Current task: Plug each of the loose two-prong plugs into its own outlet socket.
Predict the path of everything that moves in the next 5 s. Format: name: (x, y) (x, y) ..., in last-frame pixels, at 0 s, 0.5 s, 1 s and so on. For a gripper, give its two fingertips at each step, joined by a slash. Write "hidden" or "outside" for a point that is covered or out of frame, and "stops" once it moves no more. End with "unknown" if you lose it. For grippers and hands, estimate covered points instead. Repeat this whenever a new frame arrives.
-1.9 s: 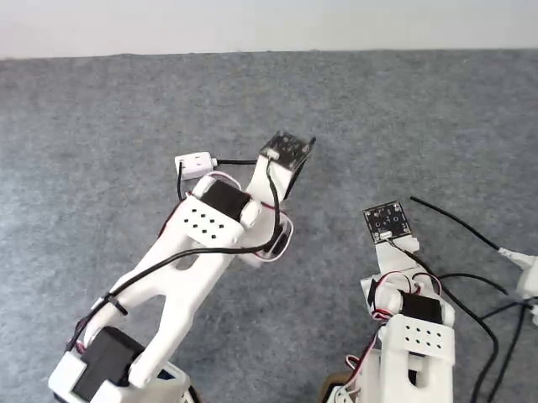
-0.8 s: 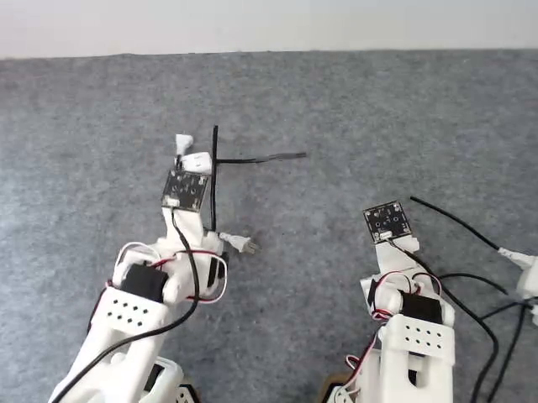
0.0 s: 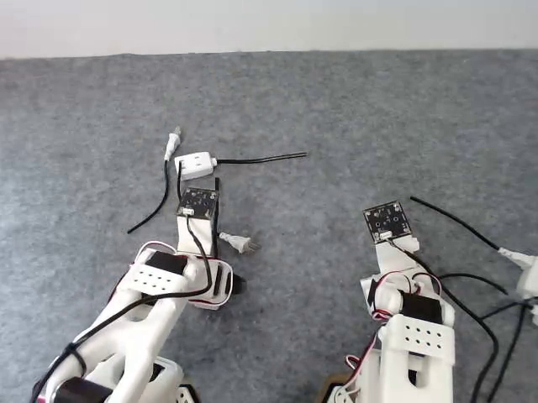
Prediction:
left gripper: (203, 263)/(243, 284) (157, 255)/(210, 253) (109, 264)/(161, 244) (98, 261)/(147, 239) (86, 258)/(134, 233) (75, 255)/(121, 228) stops
right gripper: (379, 283)/(387, 281) (379, 283)/(387, 281) (341, 258)/(350, 253) (302, 252)/(310, 245) (262, 247)/(271, 238) (222, 242)/(231, 231) (228, 234)/(238, 223) (232, 229)/(242, 219) (225, 241)/(237, 228) (217, 240)/(230, 227) (219, 249)/(230, 234)

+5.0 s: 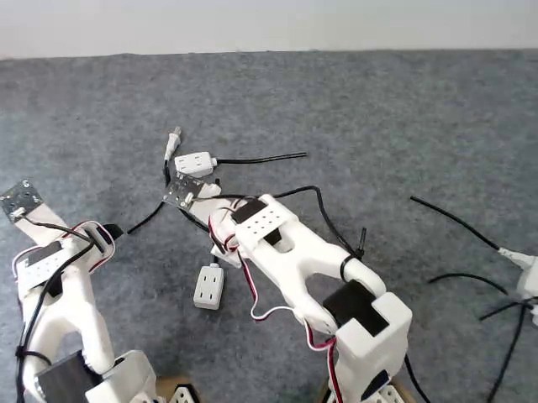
white outlet socket with black cord: (214, 259) (214, 259) (214, 259) (214, 259) (214, 259) (214, 259) (214, 259) (214, 259) (215, 259) (223, 261) (235, 263)
white two-prong plug with black cord: (207, 224) (207, 222) (208, 222) (208, 222) (208, 223) (207, 224) (208, 227) (209, 229) (214, 229) hidden (302, 165)
left gripper: (75, 255)/(121, 228) (75, 255)/(121, 228) (75, 255)/(121, 228) (75, 255)/(121, 228) (75, 255)/(121, 228) (75, 255)/(121, 228) (75, 255)/(121, 228) (75, 255)/(121, 228) (75, 255)/(121, 228) (76, 255)/(122, 228) (91, 254)/(135, 231)
right gripper: (219, 249)/(230, 234) (216, 247)/(229, 233) (215, 243)/(228, 229) (215, 239)/(227, 226) (215, 239)/(227, 227) (215, 242)/(228, 229) (219, 246)/(229, 234) (223, 247)/(231, 238) (229, 235)/(237, 228) (258, 204)/(266, 199) (299, 185)/(308, 183)

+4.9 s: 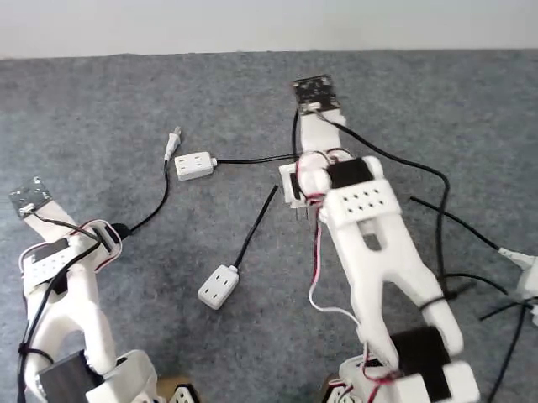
white outlet socket with black cord: (236, 262) (232, 269) (228, 277) (225, 282) (223, 279) (220, 275) (223, 268) (224, 265) (224, 265) (225, 264) (231, 262)
white two-prong plug with black cord: (300, 164) (311, 169) (322, 174) (331, 178) stops
left gripper: (82, 253)/(128, 228) (128, 260)/(164, 247) (174, 267)/(200, 266) (208, 270)/(227, 279) (192, 263)/(213, 266) (177, 255)/(198, 254) (189, 247)/(207, 246) (190, 245)/(207, 242) (184, 248)/(199, 242) (183, 246)/(198, 239) (200, 231)/(216, 229)
right gripper: (297, 183)/(306, 181) (306, 191)/(316, 189) (316, 199)/(325, 198) (324, 206)/(333, 204) stops

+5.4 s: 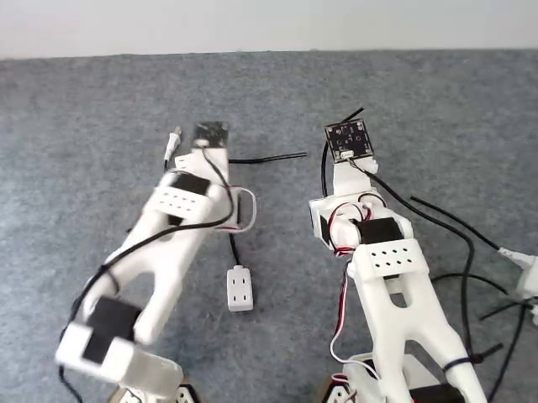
white two-prong plug with black cord: (330, 177) (310, 185) (227, 264) (242, 263) (251, 254) (259, 243) (271, 246) (283, 250) (285, 243) (270, 236) (250, 234)
left gripper: (213, 221)/(230, 222) (182, 239)/(203, 238) (184, 247)/(204, 249) (207, 257)/(226, 266) (212, 261)/(231, 272) (213, 263)/(233, 274) (216, 271)/(232, 284) (204, 275)/(219, 286) (145, 258)/(168, 249) (140, 250)/(163, 234) (137, 244)/(157, 228)
right gripper: (324, 206)/(333, 204) (308, 212)/(318, 210) (249, 290)/(255, 282) (254, 290)/(261, 282) (261, 282)/(268, 275) (267, 273)/(274, 265) (266, 268)/(274, 261) (262, 261)/(270, 254) (253, 244)/(263, 239) (250, 246)/(260, 243) (234, 250)/(244, 248)

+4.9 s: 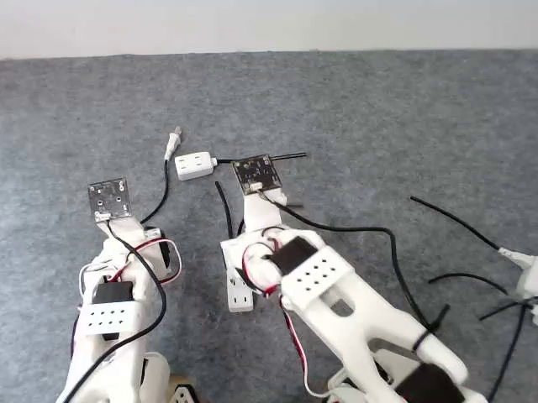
white outlet socket with black cord: (236, 261) (236, 261) (236, 261) (236, 261) (237, 262) (238, 262) (240, 263) (245, 248) (250, 234) (255, 219) (252, 218)
white two-prong plug with black cord: (250, 235) (247, 232) (248, 230) (293, 213) (307, 208) (310, 207) (314, 206) (317, 205) (320, 205) (324, 205) (325, 207)
left gripper: (137, 244)/(157, 228) (137, 244)/(157, 228) (137, 244)/(157, 228) (137, 244)/(157, 228) (163, 257)/(188, 247) (196, 274)/(226, 271) (229, 290)/(265, 295) (232, 276)/(266, 280) (235, 261)/(268, 265) (238, 246)/(269, 250) (219, 240)/(249, 241)
right gripper: (235, 250)/(245, 248) (232, 251)/(243, 248) (235, 248)/(245, 246) (280, 230)/(290, 229) (295, 225)/(305, 225) (299, 224)/(309, 224) (303, 223)/(313, 223) (307, 223)/(316, 223) (310, 223)/(319, 223) (314, 223)/(323, 222) (316, 224)/(325, 224)

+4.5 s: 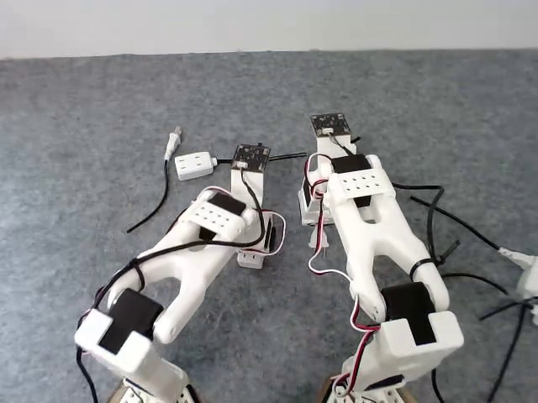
left gripper: (238, 246)/(269, 250) (219, 240)/(249, 241) (200, 233)/(228, 232) (181, 227)/(208, 223) (178, 227)/(204, 222) (176, 227)/(201, 221) stops
right gripper: (314, 223)/(323, 222) (316, 224)/(325, 224) (317, 226)/(327, 225) (319, 227)/(329, 226) (318, 229)/(327, 228) (316, 232)/(326, 231) (315, 234)/(327, 233) (316, 234)/(333, 234) (311, 234)/(331, 235) stops

